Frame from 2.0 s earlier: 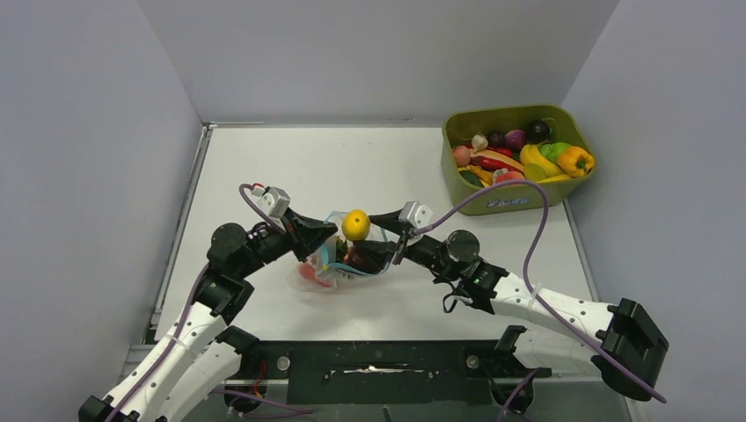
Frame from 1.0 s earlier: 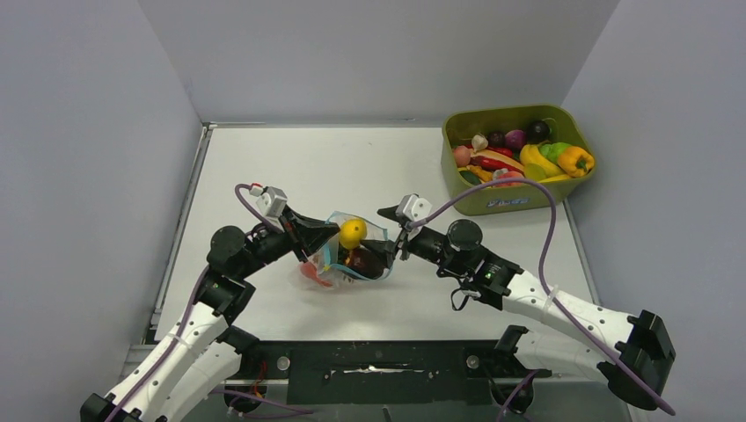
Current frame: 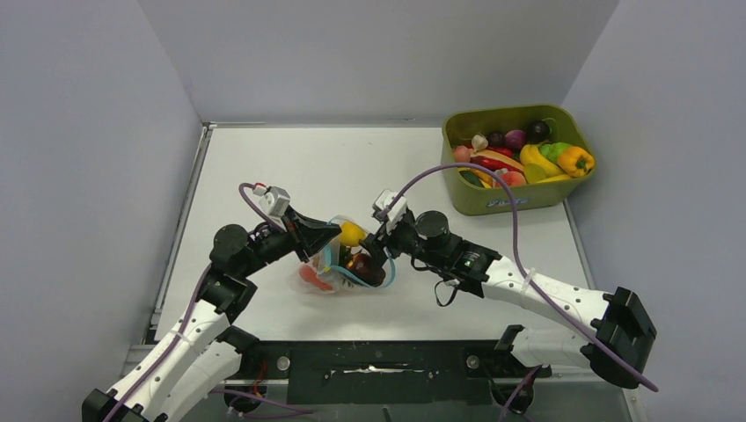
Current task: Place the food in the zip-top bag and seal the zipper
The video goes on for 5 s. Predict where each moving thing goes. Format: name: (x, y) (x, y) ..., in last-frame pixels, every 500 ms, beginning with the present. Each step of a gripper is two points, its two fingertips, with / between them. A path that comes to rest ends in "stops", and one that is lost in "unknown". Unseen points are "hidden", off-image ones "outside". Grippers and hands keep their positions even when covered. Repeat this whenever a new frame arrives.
robot's right gripper: (362, 239)/(378, 218) (369, 224)/(390, 201) (422, 166)/(446, 159) (466, 148)/(484, 146) (480, 149)/(497, 148) (477, 133)/(494, 133) (473, 135)/(490, 136) (476, 134)/(492, 135) (474, 139)/(486, 139) (476, 141)/(488, 141) (486, 139)/(499, 139)

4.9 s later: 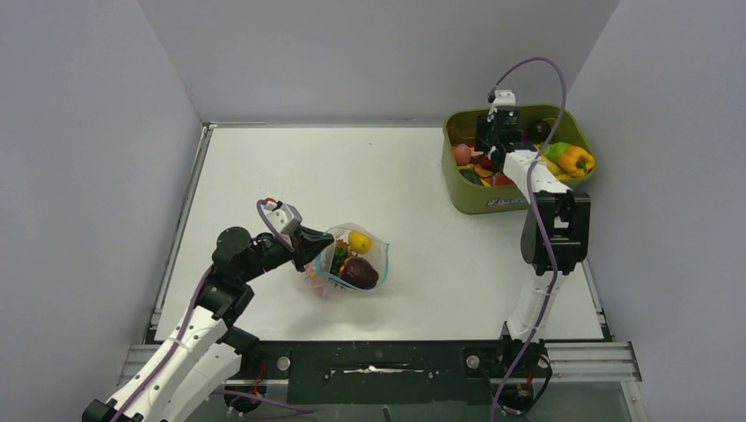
yellow lemon: (360, 242) (360, 242) (357, 237) (354, 234) (351, 235) stops
white garlic bulb: hidden hidden hidden (396, 197) (361, 221) (344, 231) (344, 229) (342, 229) hidden hidden hidden
large dark maroon fruit: (359, 272) (359, 273) (363, 265) (364, 261) (363, 264) (363, 265) (363, 265) (365, 258) (365, 257) (363, 263) (360, 267)
robot's left gripper: (333, 236)/(333, 236) (333, 236)/(333, 236) (335, 222)/(335, 222) (336, 222)/(336, 222) (336, 222)/(336, 222) (336, 223)/(336, 223) (335, 223)/(335, 223) (335, 224)/(335, 224) (335, 227)/(335, 227) (335, 230)/(335, 230) (333, 234)/(333, 234)
robot's right gripper: (484, 140)/(496, 140) (487, 144)/(501, 143) (439, 169)/(452, 164) (390, 202)/(398, 190) (350, 231)/(356, 218) (338, 238)/(342, 223) (339, 235)/(345, 220) (338, 240)/(346, 221) (341, 245)/(351, 218) (374, 195)/(393, 173) (437, 157)/(461, 145)

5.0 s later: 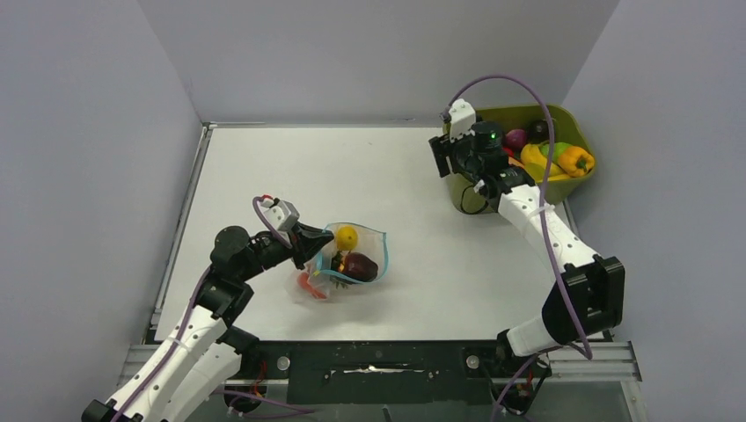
robot's right gripper: (441, 156)/(464, 144) (482, 142)/(503, 137) (491, 131)/(512, 128) (485, 136)/(507, 132) (486, 141)/(505, 137) (490, 141)/(504, 138) (493, 142)/(506, 139) (496, 142)/(510, 140) (449, 154)/(463, 148) (401, 201)/(410, 191) (366, 233)/(373, 220)

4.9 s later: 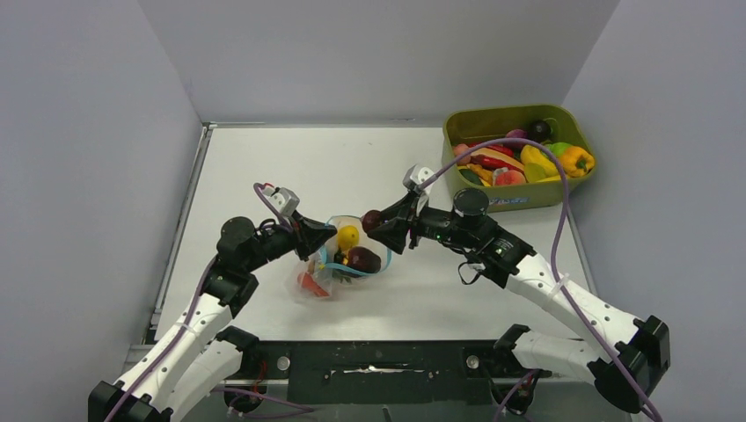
clear zip-top bag with blue zipper: (340, 256) (340, 256) (340, 256) (340, 256) (338, 256) (338, 249) (338, 242) stops
small dark round plum: (373, 222) (358, 232) (358, 243) (358, 253) hidden hidden hidden hidden hidden hidden hidden
large dark maroon fruit: (364, 260) (364, 260) (365, 260) (366, 260) hidden (353, 240) (352, 236) stops
robot's left gripper: (336, 228)/(336, 228) (336, 228)/(336, 228) (336, 228)/(336, 228) (336, 227)/(336, 227) (336, 227)/(336, 227) (319, 218)/(327, 229) (313, 240)/(321, 253) (314, 242)/(322, 255) (319, 241)/(325, 251) (322, 246)/(327, 258) (325, 249)/(331, 260)
robot's right gripper: (370, 230)/(377, 217) (355, 243)/(362, 228) (351, 245)/(362, 223) (344, 260)/(348, 242) (338, 268)/(338, 267) (340, 261)/(340, 261) (340, 248)/(340, 248) stops

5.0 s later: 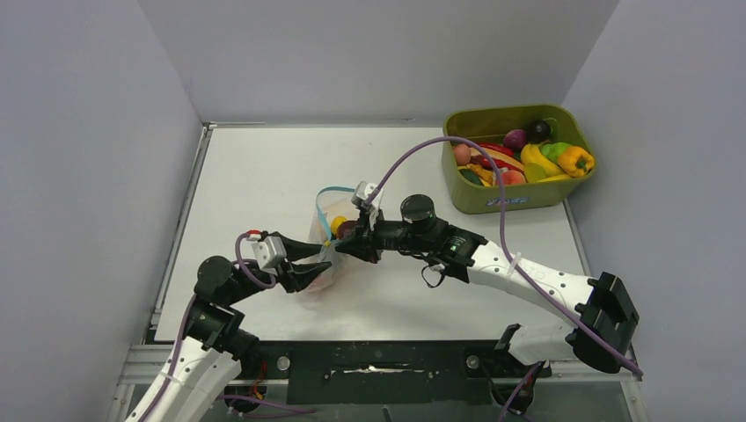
clear zip-top bag with blue zipper: (337, 239) (338, 242) (338, 244) (339, 245) (339, 245) (340, 255) (335, 265) (332, 269) (332, 269) (335, 268) (341, 270)
large dark maroon fruit: (350, 231) (350, 232) (352, 234) hidden hidden (371, 252) (374, 250) (374, 249) (374, 248) (375, 250) (381, 255)
toy pineapple: (328, 260) (329, 263) (330, 266) (330, 268) (329, 268) (329, 270) (328, 273) (327, 276) (327, 276) (330, 275) (337, 277)
red-orange toy food piece: (312, 281) (316, 284) (318, 287) (317, 288) (315, 287) (305, 284) (296, 287) (295, 290) (294, 288) (297, 288) (306, 290)
robot's left gripper: (326, 248)/(331, 259) (327, 252)/(327, 252) (329, 256)/(329, 256) (328, 256)/(328, 256) (329, 258)/(329, 258) (330, 255)/(330, 255) (329, 251)/(329, 251) (330, 241)/(333, 251) (334, 244)/(335, 244) (330, 244)/(330, 244) (327, 240)/(327, 240)
robot's right gripper: (337, 245)/(337, 245) (335, 251)/(337, 246) (333, 252)/(333, 236) (325, 257)/(324, 245) (325, 254)/(325, 252) (333, 248)/(333, 246) (339, 245)/(338, 243) (340, 244)/(340, 242) (339, 246)/(338, 244) (339, 243)/(339, 241) (359, 237)/(359, 236)

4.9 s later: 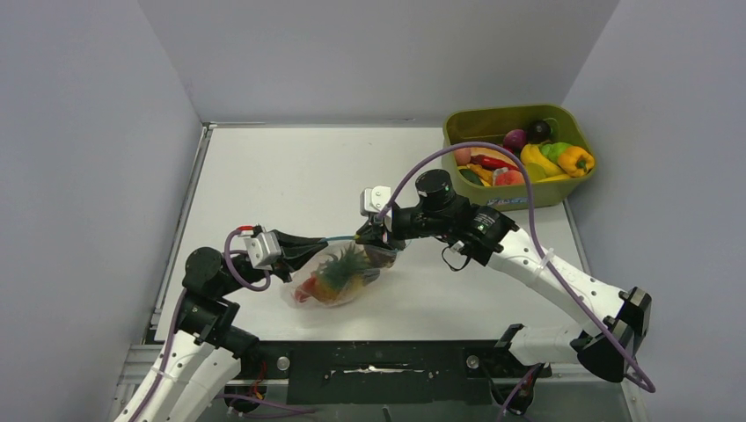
small dark round plum: (369, 274) (372, 277) (373, 279) (372, 280) (370, 279) (365, 277) (364, 278) (364, 281) (364, 284) (363, 288) (362, 275)
large dark maroon fruit: (380, 254) (384, 258) (385, 261) (384, 262) (381, 262) (377, 259) (377, 262) (377, 266) (377, 271) (372, 265) (370, 246)
red-orange toy food piece: (305, 290) (308, 289) (309, 289) (309, 289) (313, 285) (313, 281) (312, 278) (312, 276) (312, 274) (311, 289) (311, 285)
robot's left gripper: (327, 240)/(327, 240) (328, 236)/(332, 246) (337, 238)/(338, 241) (337, 241)/(337, 241) (327, 233)/(327, 233) (316, 229)/(316, 229) (312, 228)/(312, 228) (312, 231)/(312, 231) (311, 232)/(311, 232) (303, 233)/(308, 238) (287, 221)/(304, 235)
robot's right gripper: (358, 237)/(358, 235) (361, 240)/(361, 238) (354, 248)/(354, 246) (354, 246)/(354, 245) (360, 245)/(360, 244) (373, 242)/(374, 241) (394, 243)/(394, 241) (412, 244)/(412, 243) (409, 255)/(410, 254) (401, 253)/(402, 252) (391, 221)/(392, 219)

